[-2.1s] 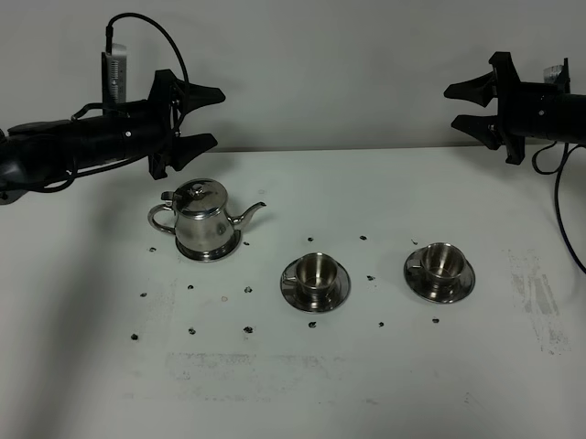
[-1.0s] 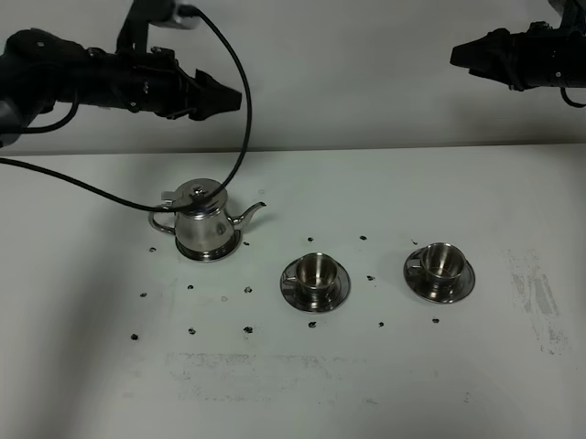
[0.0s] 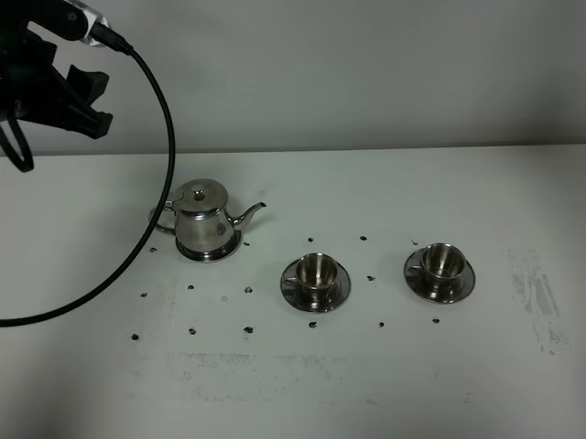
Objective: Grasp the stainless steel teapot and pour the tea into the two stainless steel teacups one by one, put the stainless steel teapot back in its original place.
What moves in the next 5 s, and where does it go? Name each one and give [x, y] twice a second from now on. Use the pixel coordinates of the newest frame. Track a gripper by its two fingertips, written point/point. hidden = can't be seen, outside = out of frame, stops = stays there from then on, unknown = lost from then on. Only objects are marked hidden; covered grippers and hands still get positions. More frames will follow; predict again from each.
left gripper: [104, 127]/[104, 80] [90, 152]/[93, 109] [75, 177]/[82, 138] [42, 223]/[51, 175] [50, 246]/[71, 197] [63, 242]/[80, 193] [75, 239]/[88, 190] [85, 231]/[92, 187] [86, 226]/[94, 191] [91, 225]/[100, 196] [120, 220]/[136, 201]

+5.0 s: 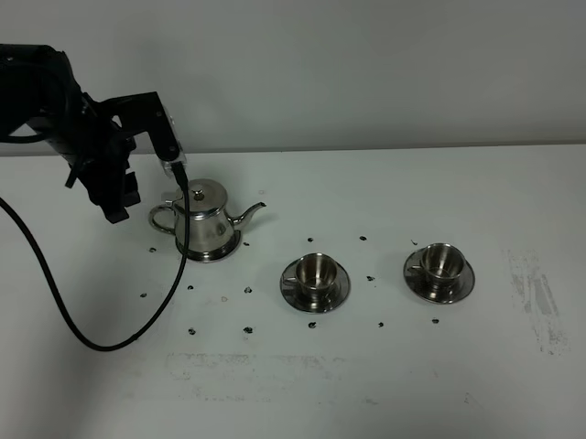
stainless steel teapot: [203, 219] [203, 219] [203, 219] [208, 217] [211, 217] [212, 218] [213, 218] [213, 217] [203, 209] [194, 202] [202, 205]
left gripper: [120, 219]/[135, 200] [124, 230]/[147, 212] [135, 234]/[159, 217] [145, 231]/[170, 216] [149, 233]/[174, 221] [151, 238]/[173, 226] [154, 239]/[174, 226] [158, 240]/[175, 222] [150, 228]/[162, 215] [142, 216]/[149, 207] [154, 213]/[159, 206]

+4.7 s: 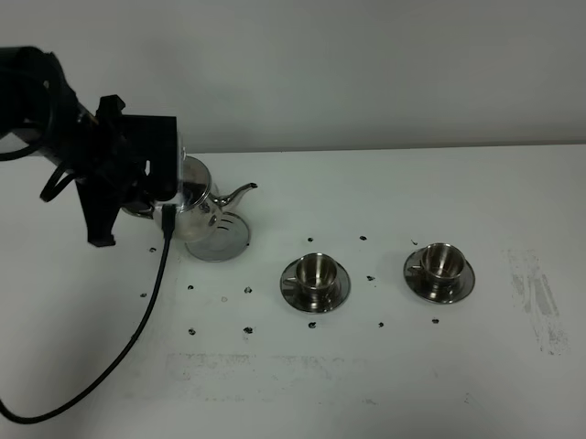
stainless steel teapot: [190, 198] [212, 210] [239, 215] [245, 214] [247, 215] [252, 216] [252, 213] [248, 210] [249, 206] [251, 202] [253, 201]
left gripper: [138, 210]/[144, 204] [166, 215]/[171, 208] [197, 214]/[203, 206] [206, 208]/[211, 200] [211, 204]/[216, 196] [217, 200]/[223, 193] [221, 195]/[226, 187] [218, 192]/[223, 185] [220, 186]/[225, 179] [222, 182]/[227, 176] [223, 181]/[229, 175]

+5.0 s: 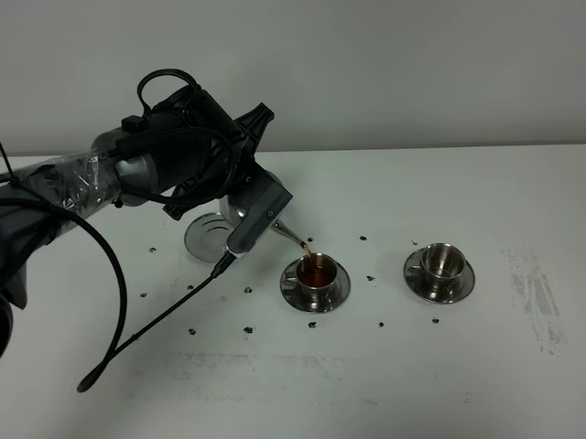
stainless steel teapot: [253, 201] [255, 199] [256, 198] [256, 197] [256, 205] [256, 214] [263, 228] [269, 247] [272, 285] [275, 323] [294, 240]
left gripper: [223, 181]/[229, 175] [226, 179]/[232, 173] [228, 178]/[233, 172] [228, 177]/[233, 170] [226, 186]/[231, 179] [223, 198]/[228, 191] [218, 224]/[223, 216] [215, 254]/[220, 245] [226, 298]/[229, 289] [236, 342]/[237, 332] [253, 257]/[257, 248]

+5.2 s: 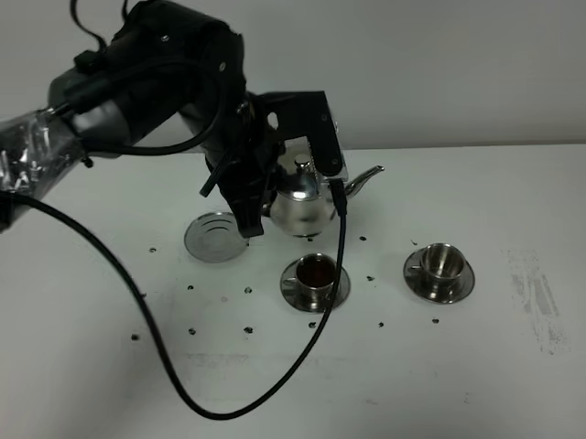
stainless steel teapot: [303, 195] [335, 205] [343, 197] [357, 192] [366, 193] [373, 195] [378, 200] [381, 199] [386, 198] [392, 198] [394, 197]
left gripper: [261, 210]/[266, 202] [294, 199]/[300, 192] [304, 187]/[309, 180] [321, 180]/[326, 173] [332, 178]/[337, 170] [342, 177]/[348, 169] [349, 180]/[354, 173] [354, 176]/[360, 170] [361, 175]/[366, 168] [368, 173]/[374, 167] [372, 171]/[377, 165]

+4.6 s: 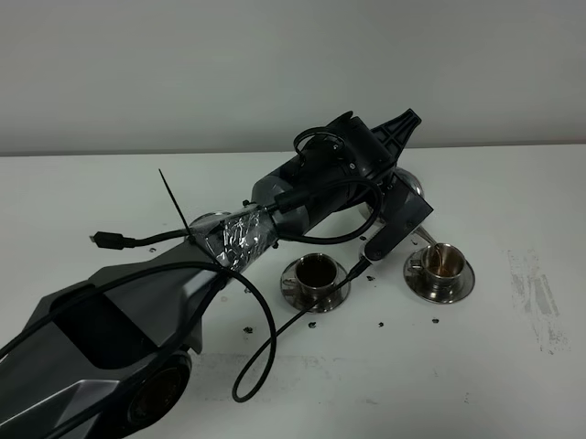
stainless steel teapot: [393, 198] [394, 197] [395, 195] [396, 194] [398, 197] [399, 199] [403, 199] [404, 201] [391, 201] [388, 206] [384, 242]
left gripper: [370, 173]/[375, 166] [372, 171]/[378, 165] [375, 169]/[380, 163] [377, 167]/[382, 161] [379, 169]/[384, 163] [381, 171]/[386, 165] [386, 171]/[391, 165] [386, 173]/[391, 167] [369, 175]/[374, 169] [354, 189]/[359, 181] [339, 234]/[345, 225]

